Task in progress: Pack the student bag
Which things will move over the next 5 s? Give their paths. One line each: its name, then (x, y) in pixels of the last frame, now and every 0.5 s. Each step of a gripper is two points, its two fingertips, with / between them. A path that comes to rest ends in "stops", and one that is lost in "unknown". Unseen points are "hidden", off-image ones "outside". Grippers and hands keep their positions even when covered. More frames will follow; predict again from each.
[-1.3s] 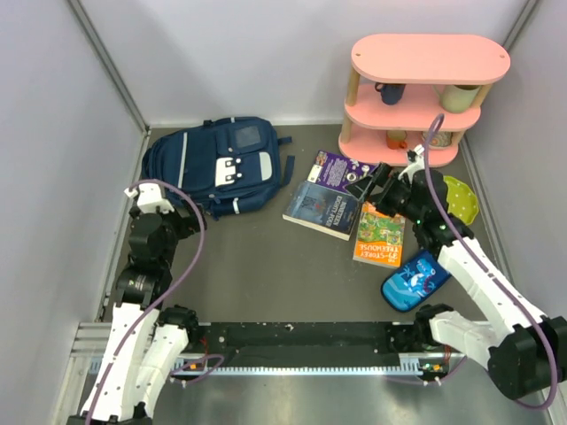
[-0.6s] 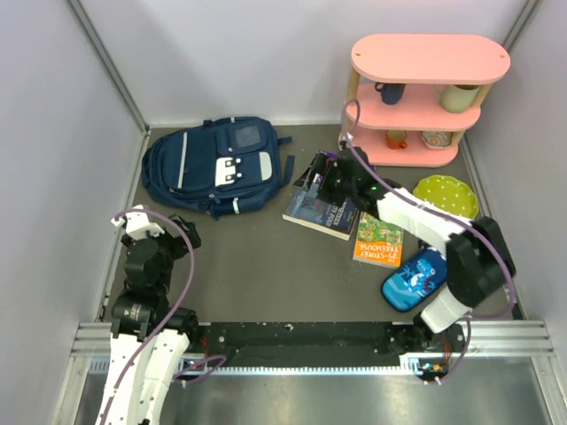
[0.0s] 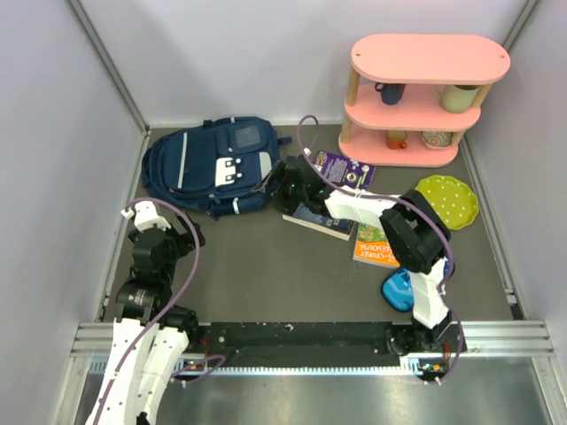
navy blue backpack: (213, 166) (212, 165) (211, 164) (211, 164) (222, 168) (230, 171) (233, 172) (233, 173) (233, 173) (234, 174) (243, 177)
robot's left gripper: (167, 237)/(196, 225) (167, 237)/(196, 225) (168, 237)/(198, 225) (175, 237)/(203, 225) (200, 249)/(223, 239) (212, 231)/(234, 227) (220, 220)/(237, 219) (224, 217)/(236, 216) (226, 218)/(234, 218) (231, 213)/(231, 213) (222, 223)/(222, 223)
robot's right gripper: (253, 192)/(270, 206) (251, 191)/(267, 205) (254, 194)/(264, 202) (260, 189)/(261, 190) (273, 181)/(274, 182) (278, 179)/(278, 179) (278, 179)/(279, 180) (278, 179)/(279, 179) (278, 178)/(279, 178) (279, 179)/(279, 180) (299, 176)/(299, 177)

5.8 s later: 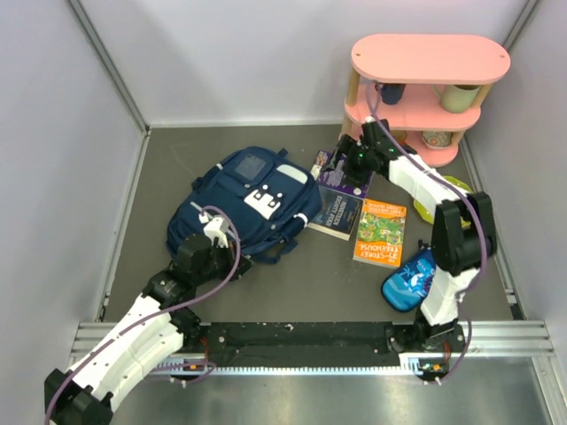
navy blue backpack: (245, 205) (252, 209) (256, 211) (259, 209) stops
robot's left gripper: (252, 263)/(252, 263) (277, 262)/(277, 262) (285, 262)/(285, 262) (288, 259)/(288, 259) (268, 270)/(268, 270) (280, 273)/(280, 273) (299, 270)/(299, 270) (299, 269)/(299, 269) (277, 268)/(277, 268) (275, 272)/(275, 272) (299, 272)/(299, 272)
robot's right gripper: (322, 171)/(340, 183) (312, 229)/(329, 241) (291, 231)/(303, 241) (294, 230)/(294, 230) (312, 208)/(313, 208) (322, 209)/(340, 220) (306, 238)/(323, 250) (310, 243)/(310, 243) (323, 219)/(323, 219) (321, 204)/(333, 213) (312, 240)/(325, 250)

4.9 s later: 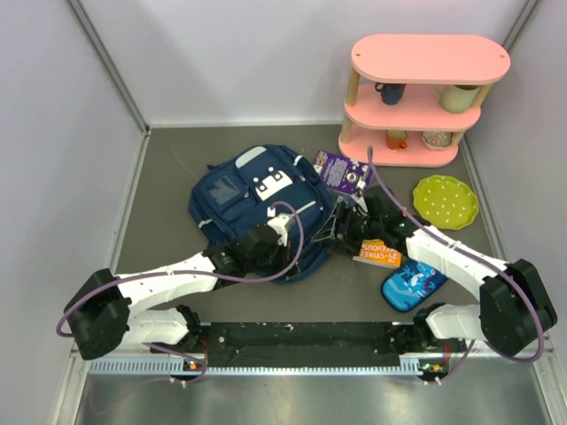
navy blue backpack: (262, 211) (262, 211) (261, 210) (260, 208) (261, 210) (262, 213) (263, 217) (250, 218) stops
robot's left gripper: (298, 271)/(298, 271) (300, 272)/(300, 272) (299, 270)/(299, 270) (284, 261)/(284, 261) (265, 276)/(265, 276) (236, 267)/(236, 267) (210, 245)/(239, 238) (207, 243)/(237, 237) (239, 240)/(265, 240) (272, 229)/(299, 233) (286, 222)/(311, 227)
robot's right gripper: (314, 240)/(327, 249) (308, 241)/(314, 245) (311, 243)/(311, 243) (314, 232)/(314, 232) (324, 222)/(324, 222) (326, 220)/(326, 220) (299, 233)/(299, 233) (274, 241)/(280, 243) (329, 223)/(350, 233) (374, 227)/(397, 244) (378, 229)/(403, 247)

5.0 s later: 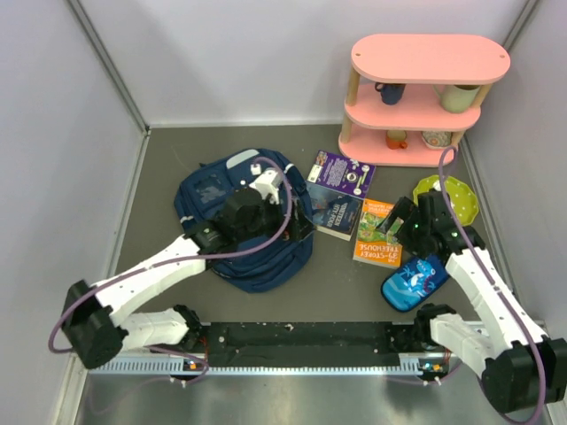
orange paperback book: (380, 233) (380, 233) (380, 233) (380, 233) (383, 232) (383, 230) (382, 227) (382, 217) (378, 203) (374, 207) (370, 209)
robot's left gripper: (291, 222)/(315, 227) (344, 236)/(366, 242) (355, 242)/(377, 245) (357, 247)/(378, 249) (360, 246)/(375, 247) (366, 241)/(375, 241) (373, 239)/(373, 239) (372, 227)/(372, 227) (363, 219)/(363, 219) stops
robot's right gripper: (379, 229)/(404, 246) (390, 225)/(411, 246) (387, 224)/(406, 244) (385, 227)/(403, 246) (390, 231)/(403, 243) (390, 231)/(402, 243) (388, 228)/(402, 243) (393, 209)/(408, 227) (386, 201)/(394, 216) (375, 203)/(385, 215) (374, 201)/(381, 214)

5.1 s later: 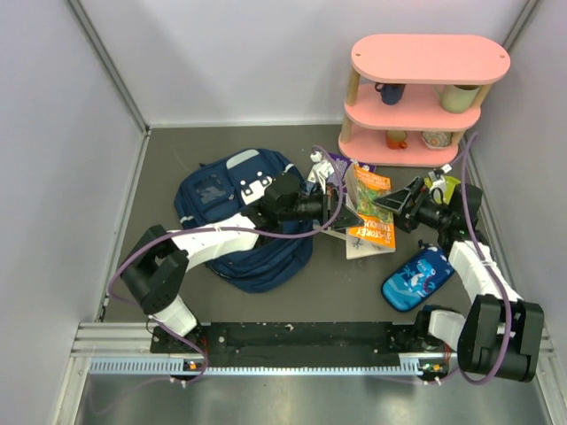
orange paperback book: (369, 210) (363, 218) (355, 234) (353, 234) (351, 230) (358, 216) (355, 212) (353, 218) (342, 226) (285, 202) (284, 201)
robot's left gripper: (363, 221)/(363, 221) (353, 231)/(353, 231) (338, 247)/(339, 246) (325, 250)/(339, 249) (325, 250)/(343, 250) (317, 214)/(338, 216) (330, 195)/(341, 200) (341, 196)/(342, 200) (330, 204)/(332, 205) (266, 191)/(269, 190) (264, 192)/(267, 190)
robot's right gripper: (373, 201)/(380, 214) (366, 208)/(372, 222) (357, 226)/(365, 242) (358, 228)/(363, 239) (362, 230)/(364, 233) (369, 214)/(371, 216) (368, 211)/(368, 212) (365, 218)/(366, 219) (363, 201)/(369, 208) (345, 226)/(355, 237) (322, 216)/(327, 227)

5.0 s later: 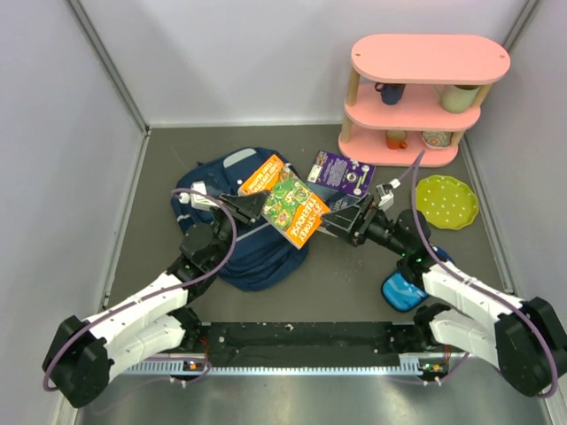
orange paperback book: (284, 201) (293, 198) (292, 201) (329, 204) (350, 213) (364, 219) (363, 222) (364, 224) stops
robot's left gripper: (264, 192)/(267, 190) (273, 189)/(274, 187) (271, 195)/(276, 189) (259, 211)/(286, 212) (266, 244)/(290, 261) (276, 256)/(283, 262) (277, 251)/(277, 251) (288, 241)/(288, 241) (297, 254)/(297, 254) (297, 254)/(299, 255) (302, 254)/(302, 254)
robot's right gripper: (322, 216)/(327, 226) (309, 214)/(312, 224) (309, 215)/(309, 216) (339, 217)/(342, 219) (368, 228)/(372, 231) (370, 229)/(374, 232) (368, 231)/(372, 234) (371, 234)/(375, 236) stops

